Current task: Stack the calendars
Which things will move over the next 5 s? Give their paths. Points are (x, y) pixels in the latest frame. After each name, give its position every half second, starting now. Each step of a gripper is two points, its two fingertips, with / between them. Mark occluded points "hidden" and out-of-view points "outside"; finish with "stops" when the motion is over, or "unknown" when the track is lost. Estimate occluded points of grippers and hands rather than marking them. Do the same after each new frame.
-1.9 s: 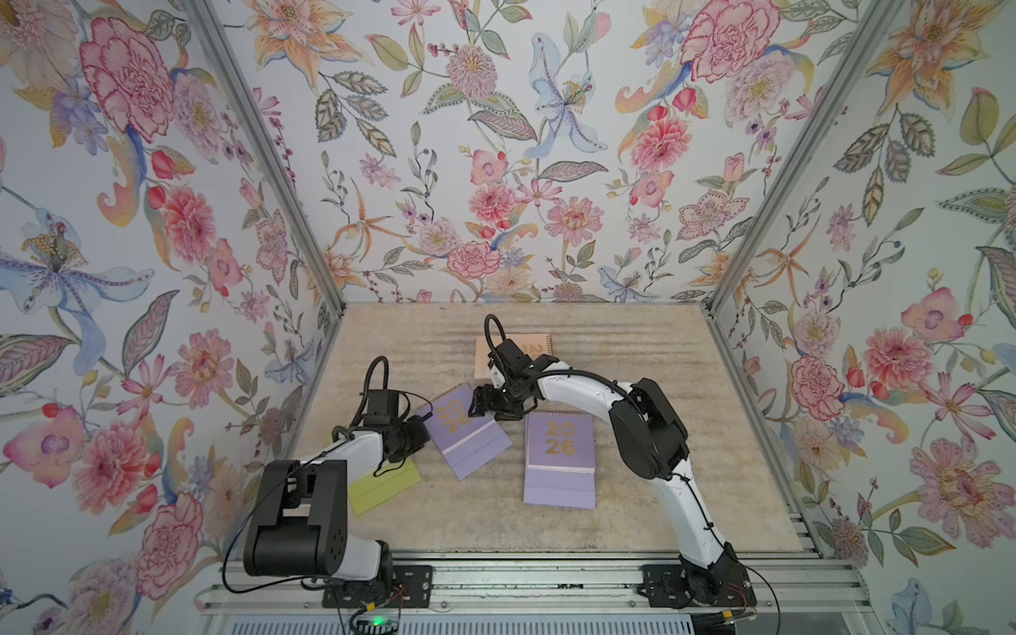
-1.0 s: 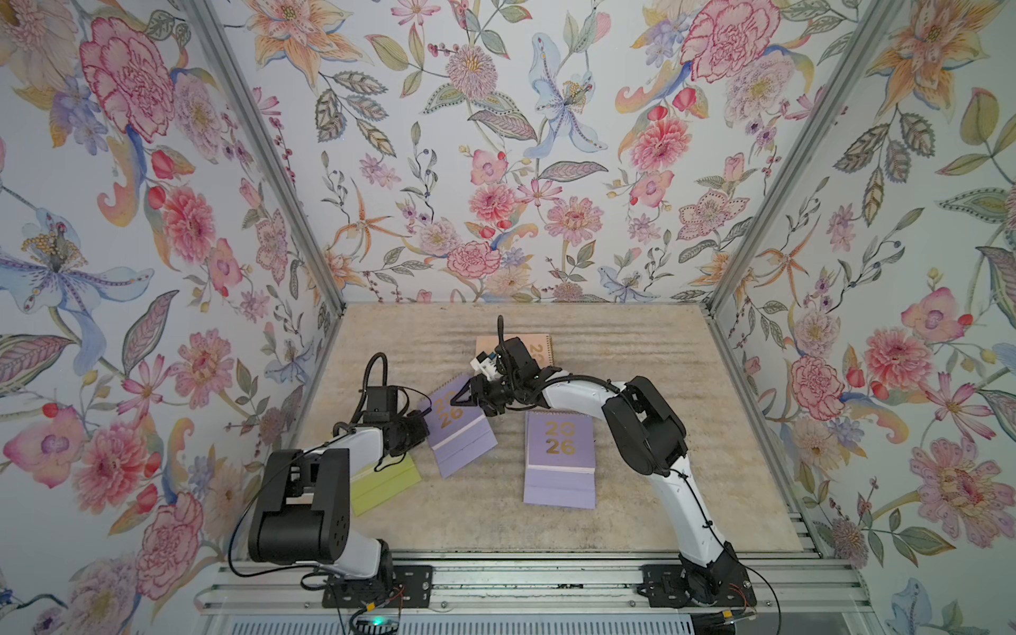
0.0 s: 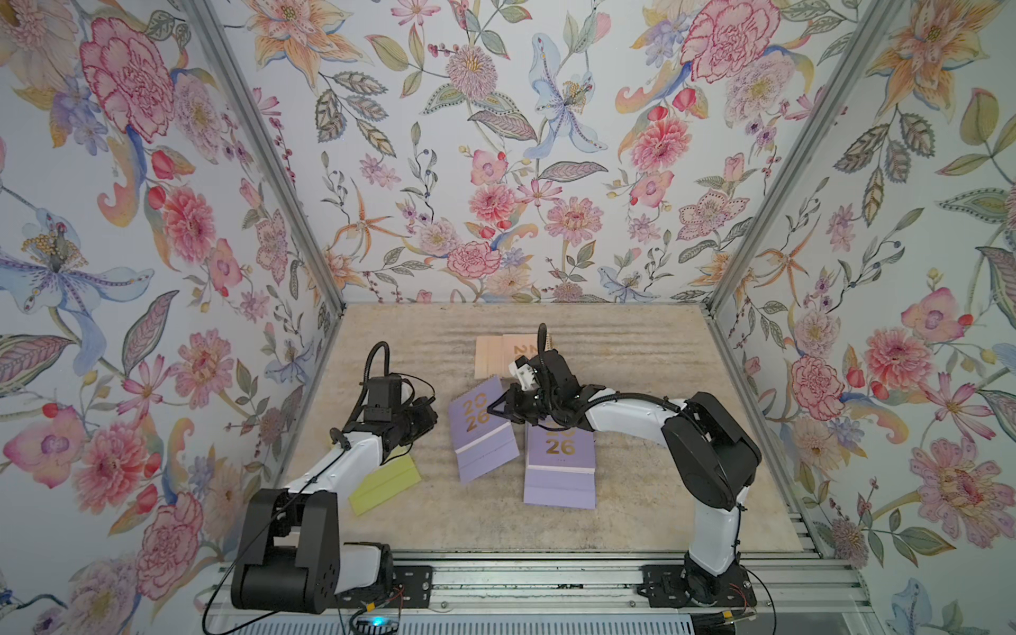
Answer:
purple 2026 calendar: (483, 429) (544, 432) (564, 449) (563, 446) (560, 447) (561, 452) stops
robot's left gripper: (436, 416)/(437, 415) (479, 413)/(479, 413) (507, 419)/(508, 419) (520, 421)/(520, 421) (525, 423)/(526, 423) (528, 424)/(529, 424) (529, 425)/(530, 424) (526, 420)/(527, 420) stops
robot's right gripper: (488, 409)/(490, 410) (554, 414)/(556, 415) (577, 434)/(578, 436) (576, 430)/(577, 431) (573, 432)/(575, 435) (578, 434)/(581, 439) (590, 439)/(594, 445) (605, 434)/(612, 440) (602, 432)/(611, 437) (592, 432)/(600, 436) (588, 430)/(595, 434)

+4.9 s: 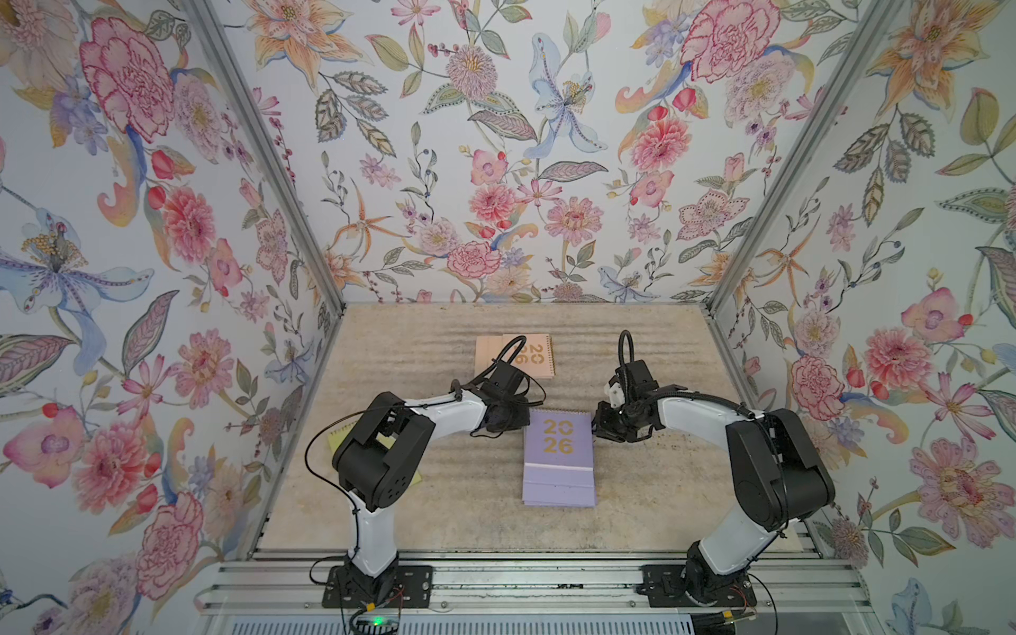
robot's left gripper: (522, 420)/(522, 420) (523, 420)/(523, 419) (522, 417)/(523, 417) (523, 415)/(523, 415) (525, 416)/(525, 416) (499, 384)/(500, 384) (474, 361)/(474, 360) stops
robot's right gripper: (588, 430)/(595, 434) (587, 430)/(595, 434) (585, 429)/(594, 432) (586, 428)/(595, 430) (590, 426)/(602, 428) (589, 390)/(609, 397) (560, 359)/(578, 368) (548, 353)/(564, 364) (538, 352)/(553, 363) (531, 350)/(544, 362) (526, 352)/(528, 355)

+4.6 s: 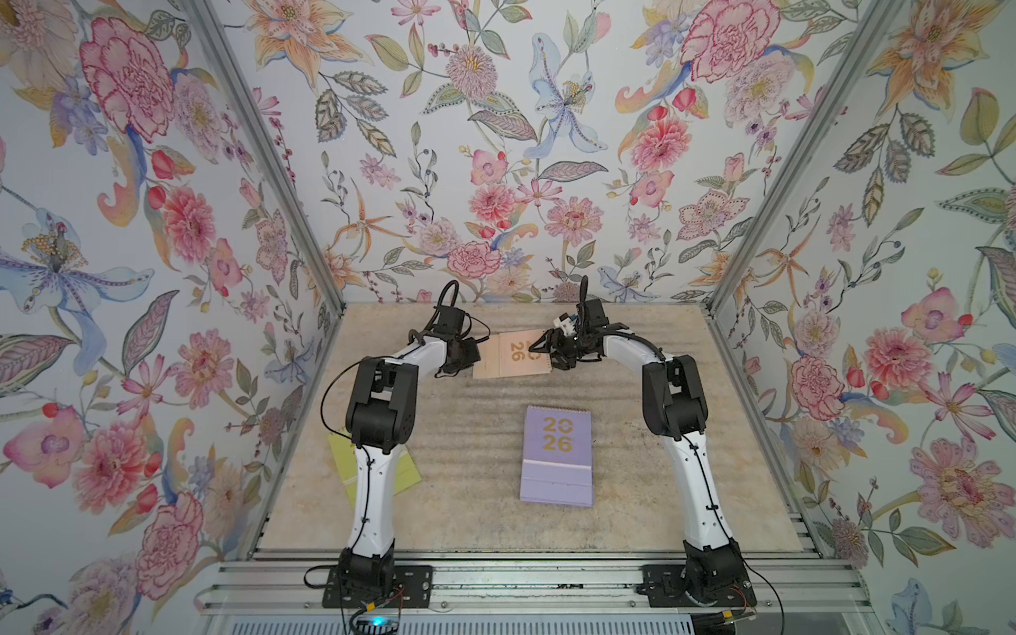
peach 2026 calendar: (511, 352) (515, 355) (520, 359) (525, 365) (530, 375) (532, 380) (533, 383) (539, 384) (547, 385) (552, 390) (559, 431)
robot's left gripper: (472, 360)/(473, 360) (474, 360)/(479, 358) (472, 314)/(491, 313) (502, 313)/(518, 333) (526, 315)/(537, 345) (545, 343)/(550, 366) (551, 354)/(552, 358) (532, 335)/(534, 336) (526, 341)/(527, 340) (525, 354)/(528, 347) (502, 396)/(512, 385)
robot's right gripper: (528, 349)/(540, 361) (526, 350)/(528, 352) (540, 348)/(541, 349) (540, 380)/(542, 379) (550, 390)/(551, 386) (551, 390)/(553, 386) (550, 400)/(563, 367) (585, 375)/(609, 367) (574, 361)/(584, 370) (572, 356)/(573, 357) (578, 403)/(579, 404)

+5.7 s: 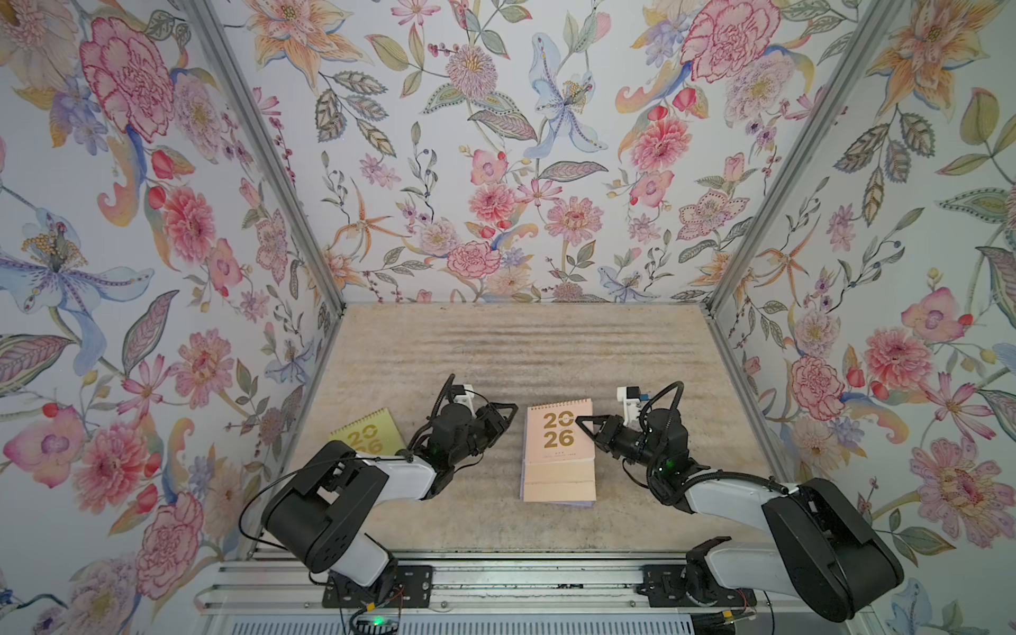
robot's left gripper: (507, 419)/(517, 408) (510, 421)/(519, 410) (511, 424)/(520, 413) (511, 427)/(520, 415) (513, 427)/(522, 415) (513, 427)/(522, 414) (510, 429)/(520, 415) (455, 407)/(469, 394) (362, 416)/(374, 406) (331, 446)/(331, 445) (330, 468)/(331, 467)
robot's right gripper: (577, 419)/(578, 421) (575, 419)/(576, 420) (580, 420)/(581, 422) (578, 423)/(581, 426) (579, 425)/(585, 432) (578, 420)/(588, 431) (579, 416)/(596, 431) (570, 388)/(598, 402) (525, 385)/(554, 395) (478, 388)/(509, 393) (455, 396)/(488, 397)

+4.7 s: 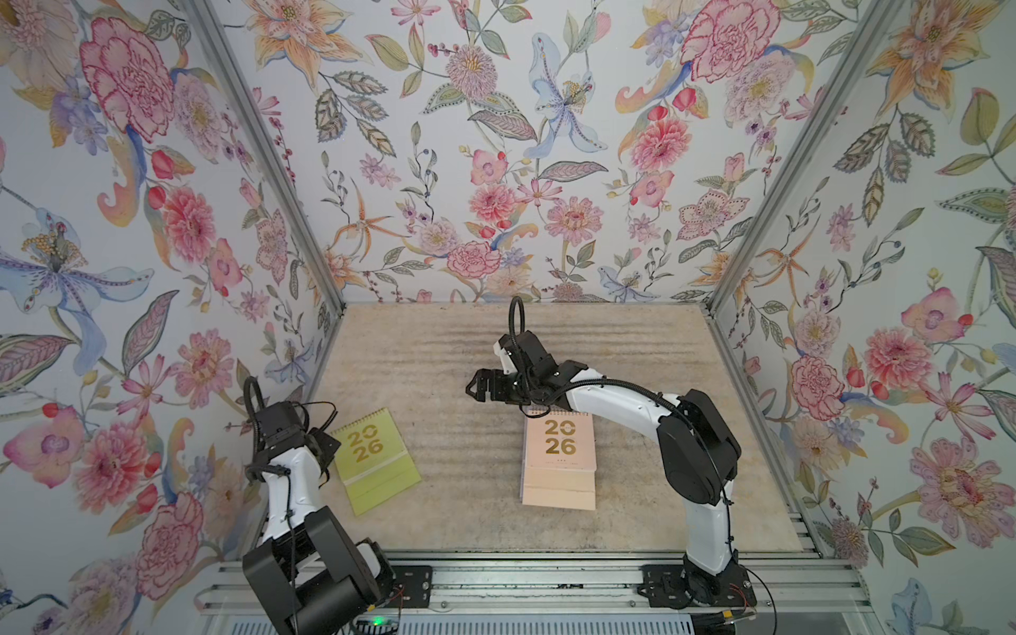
yellow-green 2026 calendar: (373, 460) (379, 457) (385, 455) (394, 449) (405, 443) (406, 438) (437, 435) (498, 419) (560, 429) (564, 452) (562, 456)
robot's left gripper: (322, 458)/(323, 457) (335, 467)/(336, 466) (345, 461)/(346, 461) (367, 452)/(368, 451) (372, 446)/(372, 446) (374, 444)/(374, 443) (385, 406)/(385, 405) (434, 385)/(434, 385) (493, 403)/(494, 402) (522, 416)/(522, 416) (525, 419)/(525, 419)
robot's right gripper: (467, 390)/(499, 393) (444, 399)/(477, 400) (425, 419)/(457, 422) (408, 427)/(437, 434) (411, 431)/(424, 438) (419, 427)/(421, 428) (448, 425)/(451, 426) (522, 413)/(523, 415) (580, 425)/(581, 427) (585, 453)/(586, 455) (581, 452)/(582, 453)

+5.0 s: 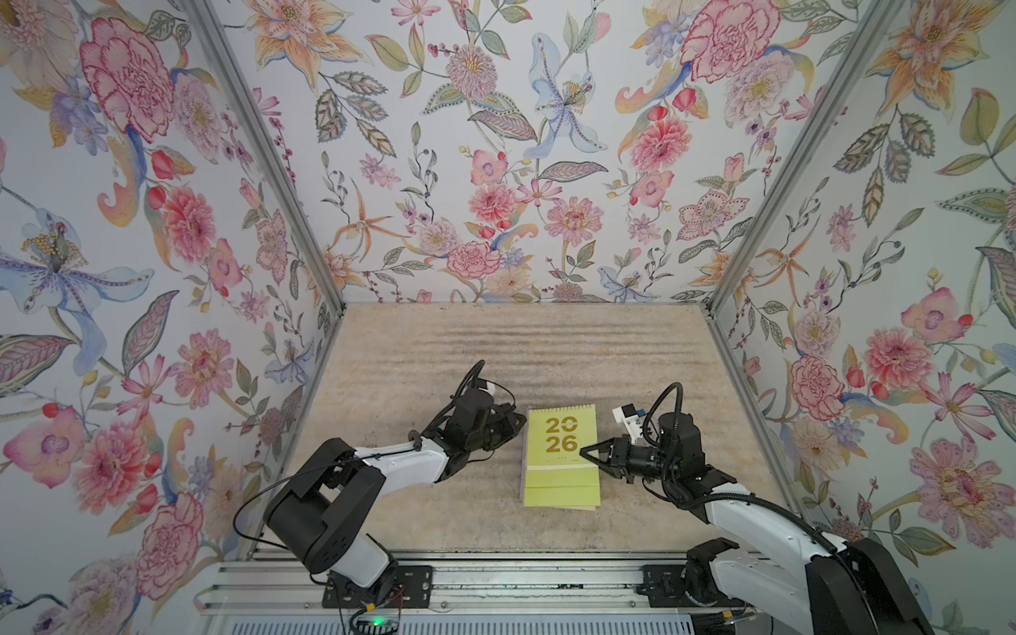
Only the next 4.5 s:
robot's left gripper: (525, 419)/(525, 419) (520, 422)/(520, 422) (515, 422)/(516, 422) (509, 422)/(510, 422) (492, 416)/(492, 416) (419, 408)/(444, 386) (356, 398)/(396, 385) (335, 412)/(380, 400) (355, 395)/(398, 391) (353, 395)/(396, 389)
robot's right gripper: (581, 452)/(582, 453) (579, 451)/(580, 453) (579, 452)/(582, 456) (579, 450)/(588, 460) (589, 442)/(602, 455) (611, 419)/(636, 435) (667, 413)/(707, 430) (676, 410)/(719, 425) (667, 401)/(709, 411) (661, 387)/(703, 394)

